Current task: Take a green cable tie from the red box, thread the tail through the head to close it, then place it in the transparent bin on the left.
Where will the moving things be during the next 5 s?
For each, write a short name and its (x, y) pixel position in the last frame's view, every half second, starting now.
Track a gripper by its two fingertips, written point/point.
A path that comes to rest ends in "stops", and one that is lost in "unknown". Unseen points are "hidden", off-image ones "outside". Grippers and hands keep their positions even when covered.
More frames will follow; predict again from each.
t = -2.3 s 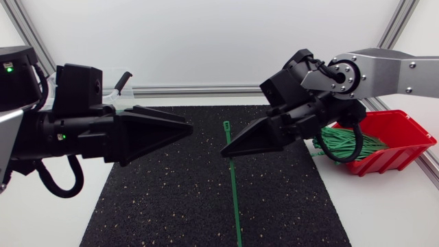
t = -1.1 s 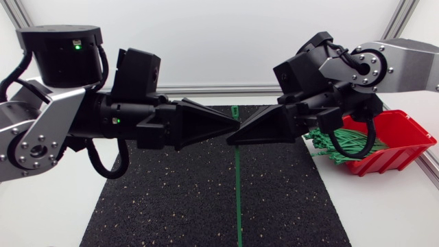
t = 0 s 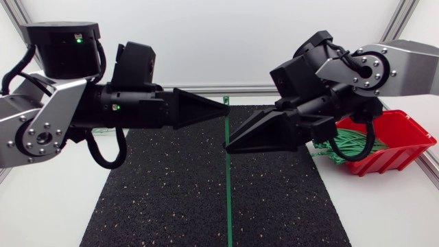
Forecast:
green cable tie: (228, 180) (186, 155) (186, 163) (187, 165) (191, 165) (195, 163) (196, 162) (192, 172) (196, 156) (197, 148) (193, 152)
robot's left gripper: (229, 111)/(229, 111) (178, 82)/(178, 82) (182, 88)/(182, 88) (186, 92)/(186, 92) (187, 94)/(187, 94) (187, 96)/(187, 96) (189, 98)/(189, 98) (194, 116)/(194, 116) (194, 117)/(194, 117) (189, 105)/(189, 105) (187, 115)/(187, 115)
robot's right gripper: (224, 152)/(221, 147) (260, 178)/(262, 155) (239, 183)/(232, 143) (202, 207)/(185, 202) (186, 219)/(184, 219) (188, 202)/(188, 202) (190, 219)/(190, 219) (178, 222)/(178, 222) (165, 153)/(165, 153) (176, 126)/(176, 126) (170, 126)/(170, 126)

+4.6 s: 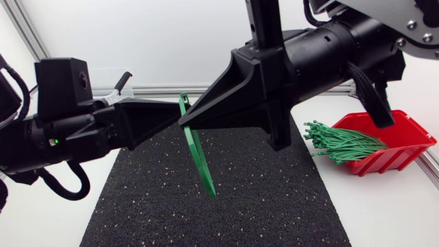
green cable tie: (198, 147) (193, 152) (193, 152) (194, 153) (196, 155) (197, 158) (200, 165) (194, 150) (200, 162) (203, 166) (188, 155)
robot's left gripper: (192, 110)/(192, 110) (187, 115)/(187, 115) (188, 117)/(188, 117) (188, 119)/(188, 119) (189, 116)/(189, 116) (192, 120)/(192, 120) (196, 132)/(196, 132) (185, 120)/(185, 120) (194, 133)/(194, 133) (199, 138)/(199, 138) (200, 152)/(200, 152)
robot's right gripper: (175, 125)/(175, 125) (170, 126)/(170, 126) (172, 131)/(172, 131) (177, 131)/(177, 131) (178, 133)/(178, 133) (181, 129)/(181, 129) (181, 126)/(181, 126) (185, 103)/(194, 124) (183, 105)/(191, 123) (180, 117)/(183, 123) (174, 118)/(175, 121)

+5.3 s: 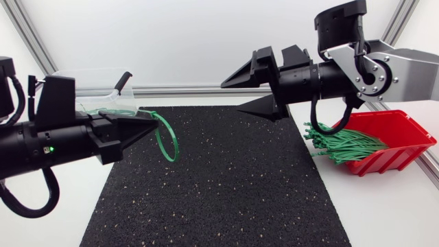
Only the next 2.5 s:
green cable tie: (165, 135) (88, 68) (79, 88) (84, 123) stops
robot's left gripper: (156, 124)/(156, 124) (57, 42)/(57, 42) (76, 87)/(102, 86) (56, 118)/(94, 117) (49, 145)/(89, 144) (49, 154)/(88, 154)
robot's right gripper: (219, 84)/(236, 108) (284, 91)/(318, 80) (314, 104)/(353, 91) (363, 127)/(410, 121) (343, 150)/(383, 149) (344, 149)/(383, 148)

